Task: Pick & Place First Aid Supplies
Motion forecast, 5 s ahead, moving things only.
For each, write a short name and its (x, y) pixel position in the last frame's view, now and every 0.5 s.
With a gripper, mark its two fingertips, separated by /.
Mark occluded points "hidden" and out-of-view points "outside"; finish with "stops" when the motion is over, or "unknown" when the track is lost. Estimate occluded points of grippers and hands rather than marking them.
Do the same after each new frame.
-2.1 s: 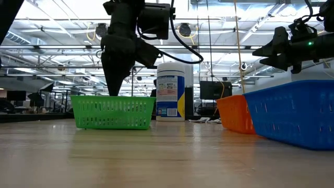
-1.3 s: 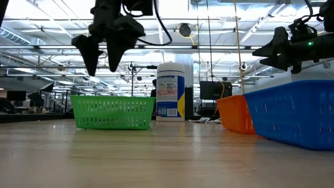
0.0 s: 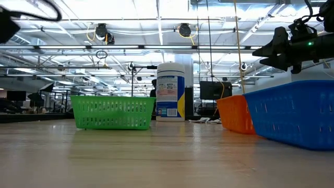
flat grey sachet: hidden hidden hidden hidden hidden hidden (108, 71) (120, 88) hidden hidden hidden
robot's left gripper: outside outside outside outside outside (24, 64)/(24, 64) (110, 68)/(110, 68) (130, 92)/(130, 92) (133, 91)/(133, 87) (153, 71)/(161, 60) (119, 47)/(126, 47)

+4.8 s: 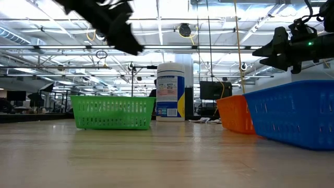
robot's left gripper: (141, 54)/(146, 51) (92, 48)/(101, 49) (76, 67)/(88, 68) (69, 63)/(81, 62) (67, 64)/(79, 65) stops
robot's right gripper: (254, 55)/(261, 62) (254, 55)/(261, 62) (254, 55)/(261, 62) (254, 55)/(261, 62) (254, 55)/(261, 62) (254, 55)/(261, 62) (254, 55)/(262, 62) (255, 56)/(263, 61) (247, 52)/(254, 56) (241, 51)/(246, 59) (247, 69)/(261, 80)

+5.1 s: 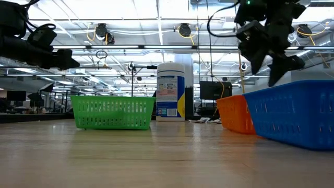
robot's right gripper: (255, 74)/(270, 84) (268, 86)/(283, 89) (277, 100)/(292, 101) (284, 119)/(296, 118) (287, 125)/(293, 124) (289, 114)/(290, 114) (277, 91)/(277, 91) (251, 79)/(251, 79) (265, 80)/(265, 80) (267, 111)/(267, 111) (270, 106)/(265, 104)

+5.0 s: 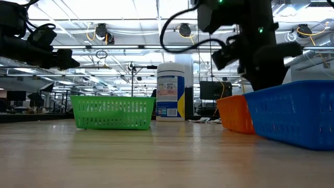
wrapped white gauze roll: hidden hidden hidden hidden hidden hidden hidden hidden (240, 80) (249, 73) (259, 67)
robot's right gripper: (270, 106)/(265, 104) (252, 79)/(256, 80) (239, 84)/(245, 84) (245, 94)/(252, 93) (257, 116)/(265, 114) (260, 122)/(268, 121) (265, 128)/(266, 127) (265, 98)/(266, 98) (258, 87)/(258, 87) (266, 75)/(266, 75) (272, 90)/(272, 90)

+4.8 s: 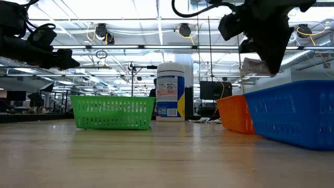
robot's right gripper: (276, 73)/(276, 73) (273, 103)/(273, 103) (279, 103)/(271, 102) (276, 81)/(269, 83) (264, 85)/(261, 85) (262, 89)/(263, 88) (258, 100)/(260, 98) (261, 114)/(263, 112) (272, 121)/(274, 118) (273, 120)/(273, 120) (271, 105)/(271, 105)

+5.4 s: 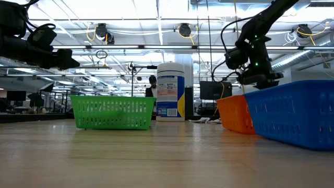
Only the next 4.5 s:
small pinkish white packet: hidden (259, 88) (271, 79) hidden hidden hidden hidden hidden hidden hidden
robot's right gripper: (274, 99)/(274, 99) (266, 88)/(266, 88) (276, 79)/(276, 79) (269, 95)/(269, 95) (272, 107)/(271, 106) (262, 94)/(263, 95) (243, 90)/(253, 91) (237, 88)/(246, 88) (244, 89)/(253, 89) (241, 100)/(248, 100)

